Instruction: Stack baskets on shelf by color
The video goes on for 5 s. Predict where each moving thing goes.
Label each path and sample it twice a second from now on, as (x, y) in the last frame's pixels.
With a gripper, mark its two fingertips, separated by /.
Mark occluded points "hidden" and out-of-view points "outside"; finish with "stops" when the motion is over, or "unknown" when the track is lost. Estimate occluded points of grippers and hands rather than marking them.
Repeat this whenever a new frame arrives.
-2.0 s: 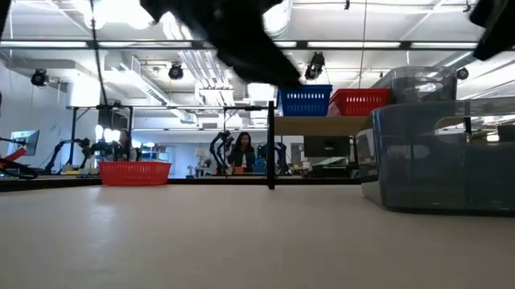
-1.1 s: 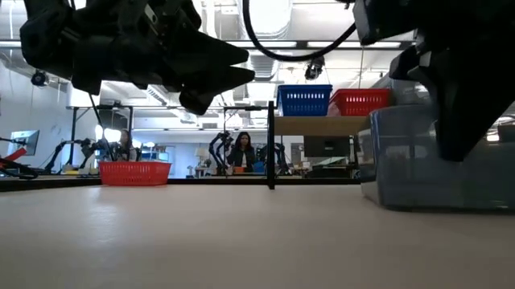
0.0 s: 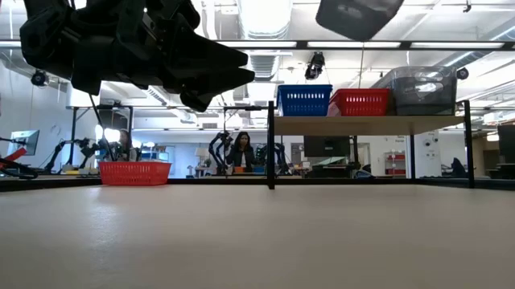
translucent gray plastic bin: (360, 10) (388, 35) (410, 57) (415, 67) (417, 74) (418, 80) stops
red plastic basket: (135, 173) (135, 173) (135, 173) (135, 173) (135, 173) (135, 173) (135, 173) (135, 173) (135, 173) (135, 173) (152, 167)
left gripper: (254, 76)/(247, 59) (256, 74)/(249, 57) (257, 72)/(250, 55) (257, 72)/(250, 55) (258, 70)/(252, 53) (258, 71)/(253, 55) (236, 90)/(236, 80) (178, 107)/(183, 99) (173, 135)/(175, 129) (168, 163)/(166, 160) (169, 164)/(167, 160)
right gripper: outside outside (414, 51)/(411, 48) (426, 59)/(423, 56) (424, 55)/(421, 53) (418, 45)/(408, 43) (400, 37)/(370, 37) (379, 86)/(374, 81) (407, 113)/(401, 107) (435, 140)/(428, 133) outside

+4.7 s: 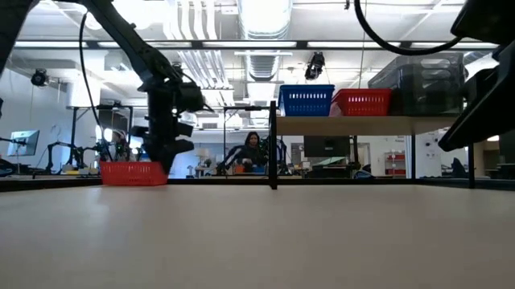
red plastic basket: (135, 173) (163, 163) (224, 151) (417, 132) (440, 158) (455, 173) (456, 173) (433, 93) (375, 21) (361, 66) (358, 87)
left gripper: (167, 174)/(163, 172) (170, 156)/(170, 153) (213, 140)/(216, 134) (410, 128)/(417, 120) (357, 117)/(365, 105) (298, 121)/(304, 108) (271, 125)/(275, 111) (267, 127)/(271, 114) stops
right gripper: (447, 151)/(439, 144) outside outside outside outside (440, 117)/(440, 66) (444, 162)/(432, 146) (457, 77)/(450, 71) outside (358, 80)/(356, 78) (362, 84)/(360, 82)

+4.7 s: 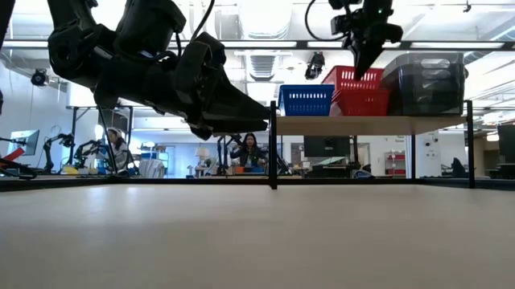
red plastic basket: (355, 83) (360, 90) (361, 96) stops
blue plastic basket: hidden hidden hidden hidden hidden hidden hidden hidden hidden (95, 101) (271, 25)
left gripper: (267, 126)/(270, 114) (267, 126)/(270, 114) (267, 126)/(270, 114) (269, 119)/(272, 106) (239, 106)/(235, 94) (159, 101)/(137, 93) outside outside outside (39, 80)/(32, 75) outside
right gripper: (358, 80)/(356, 78) (365, 87)/(362, 84) (363, 83)/(360, 81) (351, 68)/(348, 66) (348, 75)/(344, 72) (364, 124)/(362, 118) (357, 155)/(356, 149) (355, 161)/(353, 154) (361, 160)/(360, 153) (393, 157)/(390, 148) (398, 153)/(395, 144)

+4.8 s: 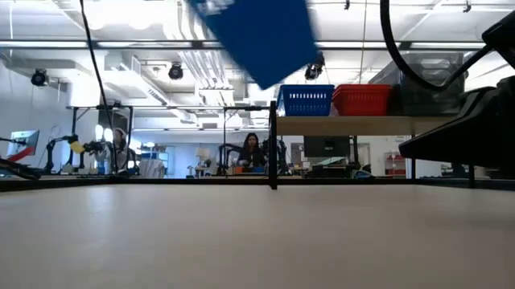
blue plastic basket: (254, 24) (297, 25) (309, 57) (307, 70) (304, 74) (305, 83) (306, 88) (305, 88) (305, 88) (305, 91) (305, 94)
left gripper: outside (301, 27)/(303, 23) (305, 61)/(308, 57) (304, 74)/(306, 70) (299, 79)/(302, 76) (297, 82)/(300, 78) (298, 79)/(302, 75) (301, 75)/(304, 71) (304, 71)/(307, 67) (302, 76)/(305, 73) (304, 80)/(308, 77)
right gripper: (402, 157)/(398, 146) (393, 149)/(390, 140) (379, 149)/(377, 141) stops

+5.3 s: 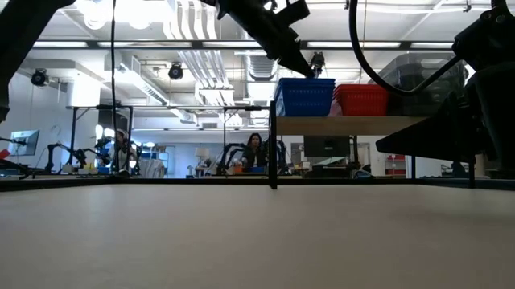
left gripper: (311, 79)/(314, 75) (311, 63)/(314, 59) (311, 90)/(314, 86) (314, 65)/(317, 61) (287, 66)/(289, 58) (238, 79)/(239, 70) (189, 94)/(187, 85) (164, 91)/(163, 83) (145, 83)/(144, 78) (136, 81)/(136, 77) (138, 81)/(138, 77)
right gripper: (377, 150)/(375, 143) (377, 150)/(375, 143) (377, 150)/(375, 143) (405, 126)/(402, 118) (417, 119)/(415, 112) (407, 95)/(405, 88) (408, 72)/(407, 67) (408, 69)/(407, 64) (406, 71)/(405, 65) (404, 73)/(403, 67) (399, 79)/(398, 73)

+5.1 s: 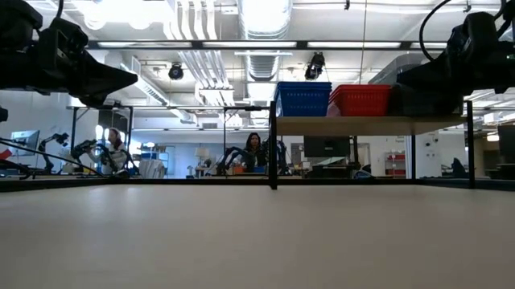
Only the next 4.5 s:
left gripper: (138, 80)/(138, 76) (138, 84)/(138, 80) (141, 94)/(141, 90) (143, 103)/(143, 99) (143, 109)/(143, 105) stops
right gripper: (398, 80)/(397, 75) (406, 77)/(406, 71) (407, 79)/(407, 74) (408, 79)/(407, 73) (409, 73)/(408, 68) stops

